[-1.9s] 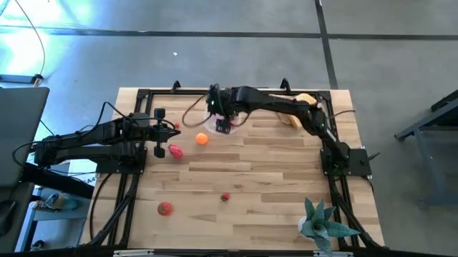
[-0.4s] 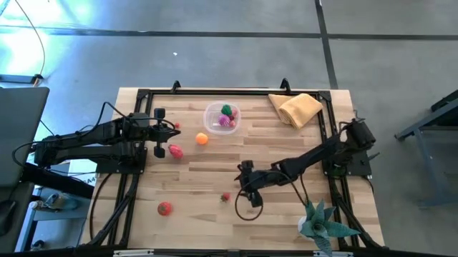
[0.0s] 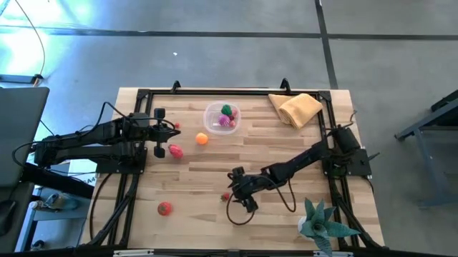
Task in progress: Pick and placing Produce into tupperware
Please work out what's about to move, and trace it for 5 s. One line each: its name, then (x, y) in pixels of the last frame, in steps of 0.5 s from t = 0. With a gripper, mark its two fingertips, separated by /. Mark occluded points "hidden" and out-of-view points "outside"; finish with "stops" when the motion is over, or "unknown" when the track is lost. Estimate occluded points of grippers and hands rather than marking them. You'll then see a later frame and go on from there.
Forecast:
red strawberry: (225, 197) (225, 197) (225, 197) (225, 197) (225, 197) (225, 197) (225, 195) (222, 184) (219, 167) (218, 134) (217, 101)
robot's right gripper: (233, 201)/(228, 188) (230, 200)/(226, 188) (228, 202)/(223, 190) (228, 203)/(224, 192) (227, 203)/(224, 193) (226, 200)/(223, 192) (225, 198)/(223, 191) (223, 198)/(221, 192) (218, 166)/(217, 159) (216, 96)/(219, 90) (216, 103)/(218, 99)

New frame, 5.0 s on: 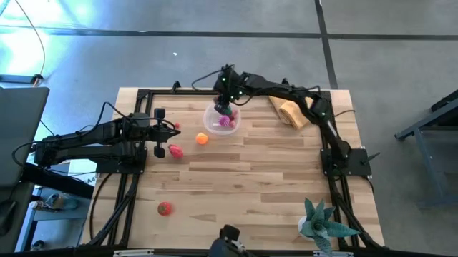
red strawberry: (217, 101) (218, 108) stops
robot's right gripper: (216, 103)/(218, 99) (218, 113)/(219, 109) (219, 115)/(221, 110) (217, 115)/(219, 109) (218, 114)/(220, 107) (231, 113)/(233, 107) (256, 114)/(257, 110) (273, 118)/(275, 115) stops

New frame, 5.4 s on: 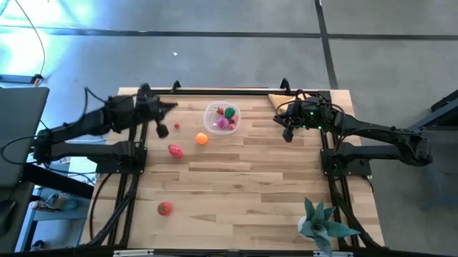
robot's left gripper: (179, 104)/(179, 105) (172, 93)/(172, 93) (169, 113)/(169, 113) (173, 116)/(173, 116) (172, 119)/(172, 119) (173, 116)/(173, 116) (176, 123)/(176, 123) (172, 122)/(177, 123) (174, 123)/(179, 125) stops

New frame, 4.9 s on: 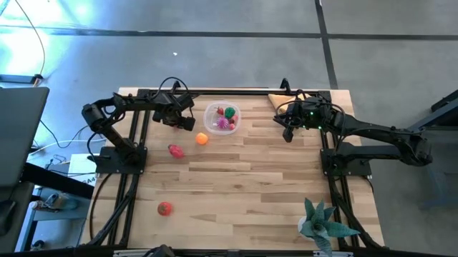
small red berry: (177, 126) (177, 126) hidden hidden hidden hidden hidden hidden hidden hidden (217, 118)
robot's left gripper: (174, 125)/(179, 126) (174, 124)/(179, 126) (177, 122)/(181, 124) (185, 117)/(188, 119) (205, 110)/(209, 112) (213, 112)/(217, 114) (214, 115)/(217, 117) (215, 116)/(218, 118) (213, 114)/(218, 118) (215, 109)/(221, 115) (196, 117)/(198, 121)

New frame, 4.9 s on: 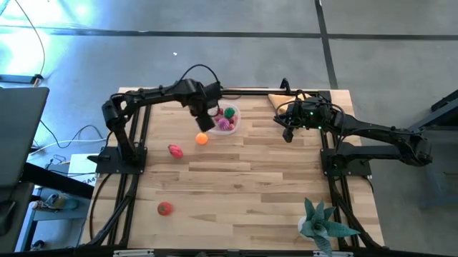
robot's left gripper: (201, 115)/(203, 119) (202, 127)/(206, 130) (213, 133)/(219, 134) (209, 138)/(220, 138) (196, 134)/(211, 135) stops

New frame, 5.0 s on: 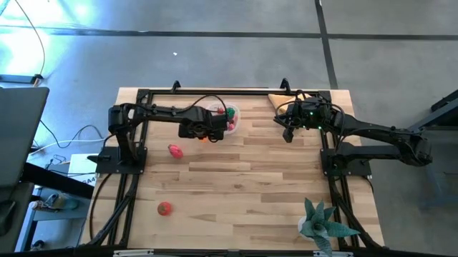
orange fruit: (203, 136) hidden hidden (216, 119) (216, 119) (215, 120) (214, 119) stops
robot's left gripper: (198, 135)/(208, 136) (207, 118)/(218, 119) (210, 112)/(220, 113) (212, 117)/(222, 117) (211, 118)/(222, 119) (211, 118)/(224, 118) (206, 118)/(218, 122) (195, 146)/(208, 140) (182, 144)/(196, 144) (170, 146)/(184, 146) (175, 156)/(188, 151)

